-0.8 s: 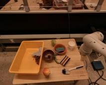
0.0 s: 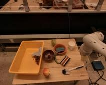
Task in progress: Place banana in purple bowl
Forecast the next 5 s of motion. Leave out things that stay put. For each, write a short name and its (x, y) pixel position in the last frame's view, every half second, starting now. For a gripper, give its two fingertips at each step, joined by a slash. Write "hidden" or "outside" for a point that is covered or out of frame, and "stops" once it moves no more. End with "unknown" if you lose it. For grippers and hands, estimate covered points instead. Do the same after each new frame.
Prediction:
robot's right gripper: (82, 60)/(79, 50) (82, 60)/(79, 50) (82, 60)/(79, 50) (81, 58)/(78, 48) (72, 49)/(70, 40) (64, 44)/(62, 36) (64, 44)/(62, 36) (62, 44)/(60, 36) (57, 43)/(55, 35) (56, 43)/(53, 35) (53, 44)/(50, 37)

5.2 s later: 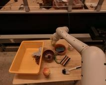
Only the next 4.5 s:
robot's right gripper: (52, 43)/(51, 38) (53, 41)/(52, 41) (53, 38)/(52, 37) (52, 37)/(52, 36) (52, 39)/(52, 39) (52, 40)/(51, 40) (47, 47)/(47, 46) (48, 49)/(47, 48) (50, 51)/(48, 48) (53, 54)/(47, 45)

